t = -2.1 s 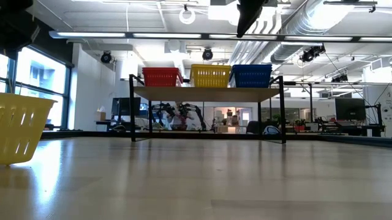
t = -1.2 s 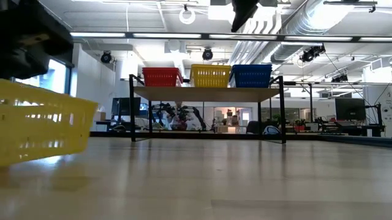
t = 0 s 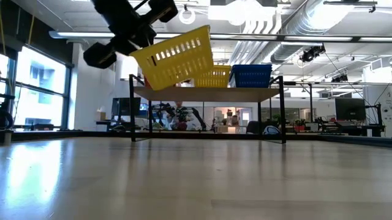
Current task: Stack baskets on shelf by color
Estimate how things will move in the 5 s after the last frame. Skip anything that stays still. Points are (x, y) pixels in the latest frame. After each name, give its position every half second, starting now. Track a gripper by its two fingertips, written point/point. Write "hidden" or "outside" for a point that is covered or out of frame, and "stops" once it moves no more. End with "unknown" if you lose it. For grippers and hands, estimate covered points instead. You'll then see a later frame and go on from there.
yellow plastic basket: (175, 58) (175, 59) (175, 61) (178, 59) (189, 50) (190, 55) (200, 63) (208, 60) (206, 42) (202, 27) (203, 37)
robot's left gripper: (161, 78)/(161, 78) (158, 81)/(158, 80) (156, 82)/(156, 82) (156, 81)/(156, 81) (168, 72)/(168, 71) (168, 73)/(170, 72) (162, 78)/(169, 74) (163, 71)/(169, 66) (158, 42)/(162, 37) (151, 25)/(153, 19) (151, 24)/(153, 18)
robot's right gripper: outside outside (190, 18)/(186, 24) (197, 21)/(193, 27) (205, 33)/(201, 36) (206, 37)/(205, 37) (206, 41)/(206, 41) (223, 53)/(223, 53) (215, 22)/(215, 22) (207, 17)/(207, 17) (212, 28)/(212, 28)

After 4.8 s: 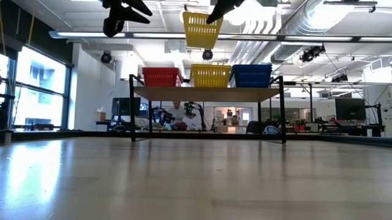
yellow plastic basket: (202, 30) (204, 48) (205, 63) (204, 68) (205, 75) stops
robot's left gripper: (151, 24)/(153, 18) (150, 27)/(152, 22) (148, 31)/(151, 26) (148, 31)/(151, 26) (149, 28)/(151, 23) (139, 3)/outside outside (108, 41)/(104, 34) (107, 63)/(104, 58) (108, 67)/(105, 62) (110, 69)/(108, 63)
robot's right gripper: (208, 22)/(208, 22) (214, 42)/(214, 42) (212, 55)/(212, 55) (210, 60)/(210, 60) (208, 51)/(208, 52) (200, 26)/(202, 30) outside outside outside outside (287, 13)/(287, 21)

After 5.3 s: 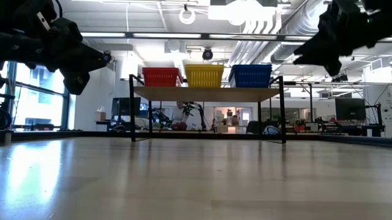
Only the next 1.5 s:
robot's right gripper: (294, 50)/(294, 58) (294, 82)/(295, 88) (295, 88)/(296, 93) (295, 88)/(296, 93)

